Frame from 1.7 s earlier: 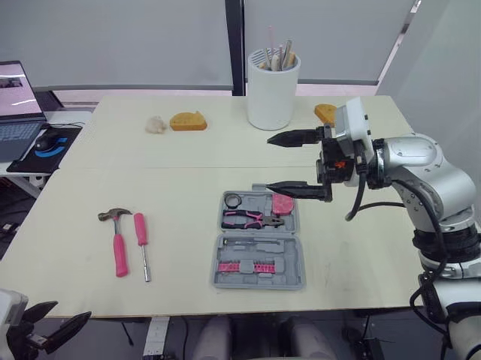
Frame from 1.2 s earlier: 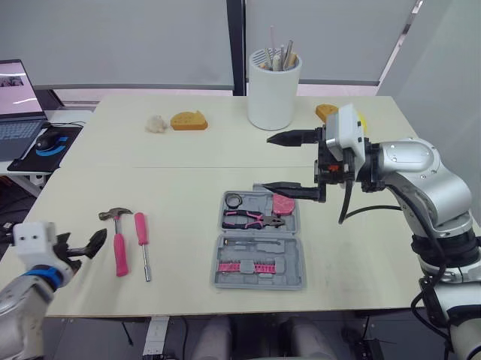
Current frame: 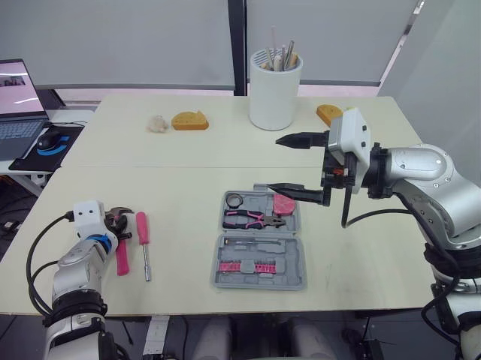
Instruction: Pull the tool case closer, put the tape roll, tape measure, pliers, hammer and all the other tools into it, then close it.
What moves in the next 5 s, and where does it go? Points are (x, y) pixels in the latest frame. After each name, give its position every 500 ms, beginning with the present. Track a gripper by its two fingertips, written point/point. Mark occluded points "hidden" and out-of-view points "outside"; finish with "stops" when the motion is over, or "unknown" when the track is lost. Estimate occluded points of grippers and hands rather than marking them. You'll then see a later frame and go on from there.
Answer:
pink-handled hammer: (117, 242) (77, 234) (78, 232) (138, 239) (199, 246) (259, 253) stops
left gripper: (110, 218)/(125, 218) (84, 209)/(94, 210) (94, 209)/(100, 211) (157, 223)/(162, 226) (221, 237)/(225, 242) (284, 250)/(288, 257) (286, 251)/(292, 259) (268, 247)/(272, 252) (264, 246)/(267, 251) (260, 246)/(263, 250) (237, 243)/(242, 249)
right gripper: (275, 142)/(267, 185) (282, 149)/(273, 189) (291, 161)/(282, 200) (304, 183)/(295, 221) (317, 204)/(307, 242) (330, 225)/(320, 263) (329, 220)/(318, 259) (335, 220)/(325, 259) (338, 221)/(328, 258) (341, 221)/(331, 258) (347, 219)/(337, 255)

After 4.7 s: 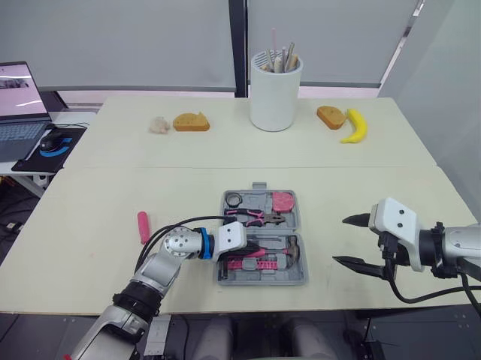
left gripper: (259, 246)/(261, 250) (205, 239)/(213, 247) (124, 230)/(142, 243) (44, 220)/(71, 239) (49, 206)/(79, 225) (58, 239)/(88, 254) (72, 247)/(99, 249) (88, 227)/(108, 211) (118, 234)/(145, 220) (130, 241)/(158, 234) (136, 240)/(148, 237)
right gripper: (342, 221)/(332, 257) (356, 216)/(345, 249) (376, 206)/(363, 236) (397, 196)/(382, 223) (396, 190)/(377, 216) (332, 168)/(322, 208) (296, 164)/(290, 212) (292, 172)/(286, 220) (299, 177)/(288, 222) (305, 178)/(294, 221) (307, 177)/(295, 219)

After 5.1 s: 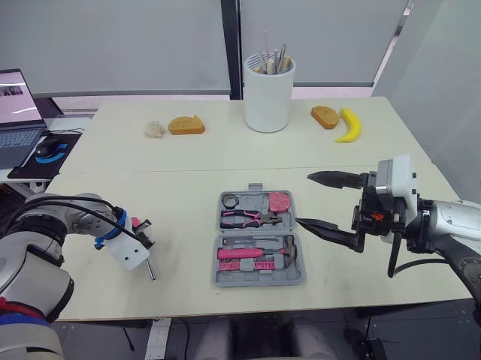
pink-handled screwdriver: (143, 245) (142, 245) (140, 246) (138, 246) (136, 246) (138, 245) (162, 246) (168, 244) (175, 242) stops
left gripper: (137, 240)/(146, 237) (135, 241)/(153, 237) (134, 243)/(161, 236) (133, 243)/(157, 240) (133, 244)/(146, 245) (138, 243)/(143, 249) (164, 239)/(171, 243) (145, 238)/(160, 249) (126, 237)/(149, 254) (146, 232)/(170, 250) (167, 231)/(187, 246)
right gripper: (307, 177)/(295, 219) (306, 176)/(295, 217) (306, 174)/(295, 216) (305, 175)/(294, 216) (305, 177)/(294, 218) (304, 179)/(292, 220) (300, 183)/(287, 225) (293, 189)/(283, 232) (286, 195)/(278, 239) (286, 198)/(278, 241) (290, 198)/(282, 240)

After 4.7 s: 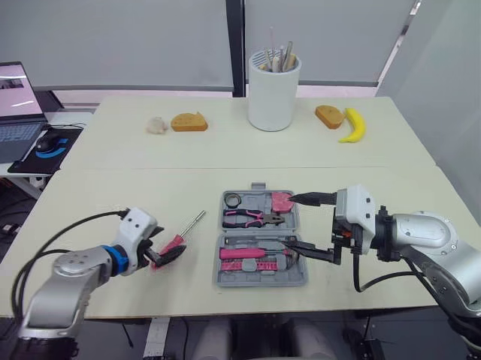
pink-handled screwdriver: (177, 241) (177, 241) (177, 242) (217, 240) (246, 262) (258, 275) stops
left gripper: (164, 228)/(186, 246) (169, 234)/(188, 246) (174, 238)/(184, 244) (211, 236)/(215, 246) (242, 260)/(245, 269) (256, 273)/(259, 281) (257, 274)/(260, 282) (252, 269)/(256, 278) (245, 261)/(249, 270) (253, 274)/(255, 278) (256, 274)/(258, 278)
right gripper: (287, 199)/(280, 241) (293, 197)/(284, 240) (297, 197)/(288, 239) (313, 209)/(307, 250) (319, 221)/(315, 261) (322, 225)/(318, 266) (323, 227)/(318, 268) (321, 226)/(317, 267) (318, 223)/(314, 265) (318, 225)/(313, 265) (321, 223)/(314, 262)

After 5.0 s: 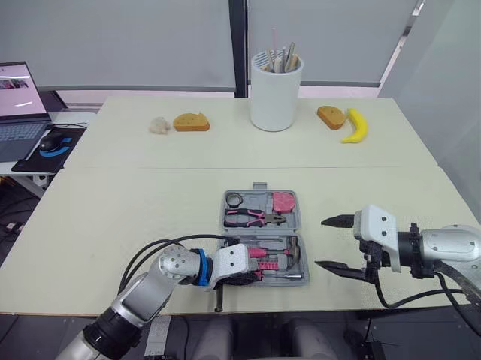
pink-handled hammer: (261, 254) (261, 254) (261, 254) (262, 256) (267, 263) (269, 271) (270, 274) stops
pink-handled screwdriver: (258, 277) (258, 277) (258, 277) (259, 280) (262, 289) (265, 298) (266, 301) stops
grey tool case: (259, 239) (259, 239) (259, 239) (261, 242) (266, 249) (269, 257) stops
black tape roll: (232, 201) (232, 201) (232, 201) (234, 203) (238, 208) (240, 214) stops
pink tape measure: (281, 202) (281, 202) (281, 202) (283, 205) (288, 210) (291, 216) stops
pink and black pliers: (251, 219) (251, 219) (251, 219) (253, 221) (258, 228) (260, 234) stops
left gripper: (256, 274)/(258, 278) (227, 250)/(230, 254) (215, 233)/(217, 237) (223, 232)/(226, 235) (228, 237)/(230, 241) (230, 245)/(233, 248) (231, 248)/(233, 251) (218, 247)/(220, 250) (201, 245)/(204, 248) (249, 279)/(250, 282) (263, 287)/(265, 291)
right gripper: (321, 223)/(314, 262) (315, 225)/(312, 241) (306, 227)/(305, 230) (300, 232)/(299, 235) (305, 239)/(304, 242) (308, 246)/(307, 249) (309, 249)/(308, 252) (322, 246)/(321, 249) (335, 240)/(334, 243) (317, 210)/(318, 212) (302, 209)/(303, 211)

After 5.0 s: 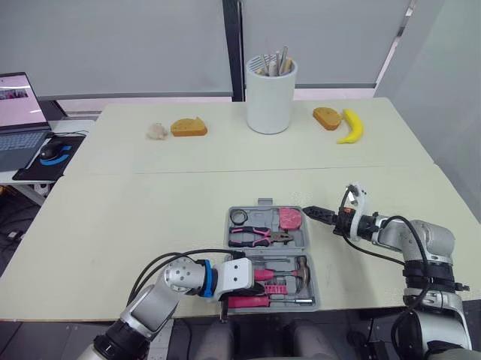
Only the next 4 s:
grey tool case: (267, 259) (267, 259) (264, 256) (264, 256) (264, 257) (264, 257) (263, 256) (264, 268) (268, 280)
left gripper: (263, 287)/(265, 291) (259, 288)/(261, 292) (259, 288)/(260, 292) (258, 288)/(260, 292) (258, 288)/(260, 292) (258, 288)/(259, 292) (258, 289)/(260, 292) (212, 299)/(213, 303) (179, 263)/(183, 272)
right gripper: (302, 209)/(303, 211) (283, 208)/(283, 210) (281, 177)/(282, 179) (279, 185)/(280, 187) (278, 193)/(278, 196) (276, 202)/(277, 204) (276, 192)/(277, 195) (281, 214)/(282, 216) (316, 228)/(306, 245)

